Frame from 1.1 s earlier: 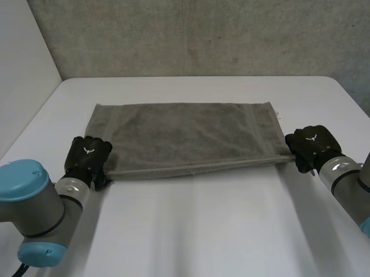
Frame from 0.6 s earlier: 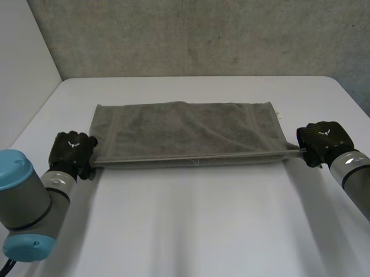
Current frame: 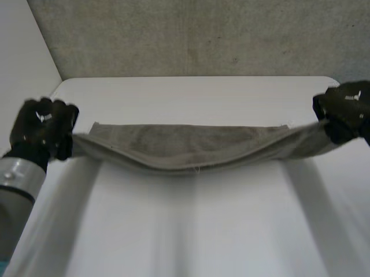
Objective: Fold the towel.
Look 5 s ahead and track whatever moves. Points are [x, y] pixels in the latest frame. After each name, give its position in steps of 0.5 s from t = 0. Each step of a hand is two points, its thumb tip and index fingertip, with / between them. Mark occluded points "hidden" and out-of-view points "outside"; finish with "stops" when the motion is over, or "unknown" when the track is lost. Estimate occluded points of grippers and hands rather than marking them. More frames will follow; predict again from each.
gray towel: [197, 147] [197, 147] [198, 148] [197, 148] [196, 147] [195, 151] [194, 156] [196, 161] [202, 166] [208, 170] [211, 172]
left robot hand: [68, 151]/[74, 127] [86, 146]/[93, 114] [104, 141]/[113, 101] [110, 147]/[116, 101] [109, 162]/[110, 110] [108, 168]/[108, 114] [109, 170]/[108, 115] [116, 169]/[116, 112] [134, 163]/[137, 105] [152, 157]/[158, 97] [166, 156]/[174, 96]
right robot hand: [330, 132]/[320, 118] [314, 133]/[305, 109] [299, 134]/[289, 101] [295, 143]/[287, 112] [300, 157]/[293, 138] [279, 160]/[266, 139] [239, 155]/[218, 124] [219, 154]/[193, 114] [228, 157]/[204, 112] [237, 160]/[215, 110] [244, 160]/[225, 107]

